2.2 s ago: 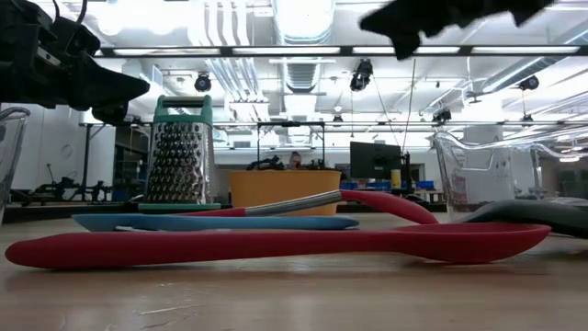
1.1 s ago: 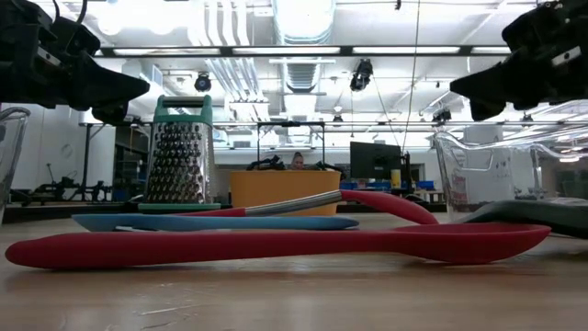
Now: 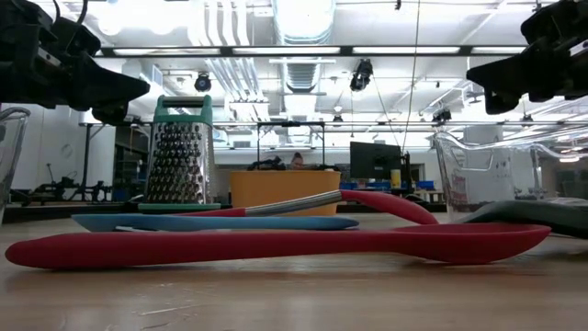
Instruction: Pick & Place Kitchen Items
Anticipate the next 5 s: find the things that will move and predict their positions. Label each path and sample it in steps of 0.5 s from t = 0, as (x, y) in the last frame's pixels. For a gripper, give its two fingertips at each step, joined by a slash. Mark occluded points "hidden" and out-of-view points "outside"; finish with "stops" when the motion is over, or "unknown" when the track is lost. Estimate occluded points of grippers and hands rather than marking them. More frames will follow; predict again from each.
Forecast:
robot's left gripper: (146, 91)/(144, 89) (146, 91)/(144, 89) (146, 91)/(144, 89) (150, 43)/(149, 41) (179, 61)/(179, 58) (229, 29)/(229, 26) (285, 71)/(286, 68) (301, 97)/(303, 94) (301, 96)/(303, 93) (292, 120)/(298, 111) (302, 132)/(305, 119)

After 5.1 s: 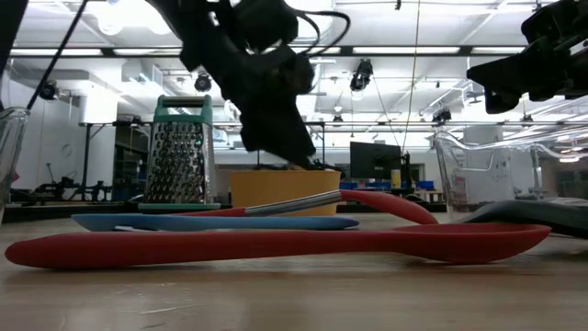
red slotted spoon with steel shaft: (298, 204) (298, 204) (298, 203) (296, 200) (295, 198) (294, 196) (293, 196) (290, 186) (281, 160) (202, 4) hidden
robot's left gripper: (306, 144)/(310, 131) (325, 174)/(330, 164) (324, 199)/(330, 190) (327, 195)/(330, 192) (330, 192)/(332, 190) (330, 192)/(332, 190) (329, 193)/(332, 190) (330, 192)/(332, 190) (329, 158)/(331, 154) (276, 28)/(278, 21) outside

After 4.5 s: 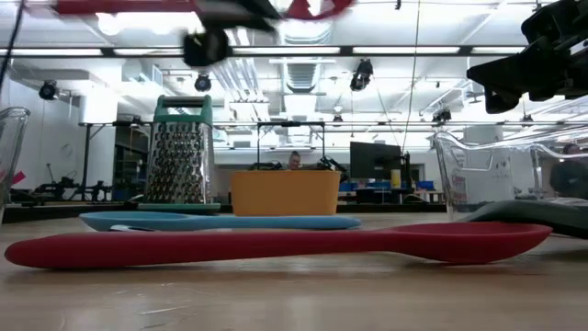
red slotted spoon with steel shaft: (202, 4) hidden hidden hidden (47, 62) (40, 108) (37, 118) stops
robot's left gripper: (276, 28)/(278, 21) outside outside outside/(1, 18) outside outside outside (13, 34)/(39, 4) (128, 16)/outside (221, 18)/outside (227, 29)/(247, 8)

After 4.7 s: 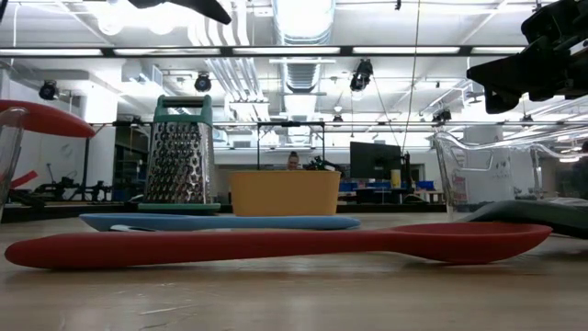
blue silicone spoon: (220, 222) (220, 222) (220, 222) (220, 222) (220, 222) (220, 222) (220, 221) (231, 201) (187, 86) (102, 34) (43, 44)
robot's left gripper: (227, 17)/outside (228, 31)/(248, 10) (232, 49)/(253, 27) (257, 88)/(279, 66) (288, 126)/(310, 106) (264, 182)/(284, 179) (257, 211)/(273, 211) (275, 200)/(279, 200) (260, 113)/(265, 109) (84, 6)/outside outside

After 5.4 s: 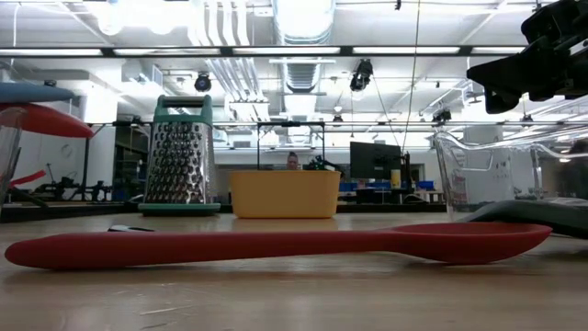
red silicone spoon: (278, 245) (278, 245) (278, 245) (278, 245) (278, 245) (278, 245) (278, 245) (278, 245) (278, 245) (271, 245) (261, 245)
robot's left gripper: outside outside outside outside outside outside outside outside (357, 14)/outside (382, 124)/(416, 88) (349, 201)/(379, 187)

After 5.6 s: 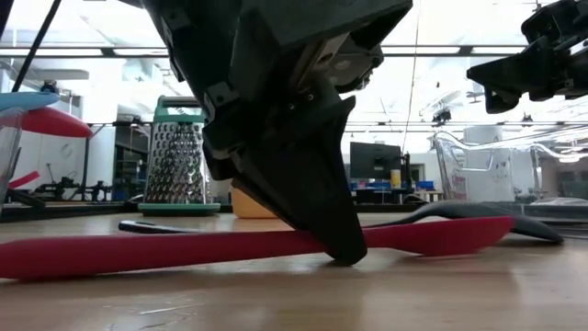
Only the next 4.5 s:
red silicone spoon: (250, 246) (224, 144) (199, 42) (80, 16) (20, 79) (20, 89) (20, 95) stops
robot's left gripper: (358, 195)/(365, 192) (365, 79)/(373, 68) outside outside outside outside outside outside outside (384, 80)/(403, 65)

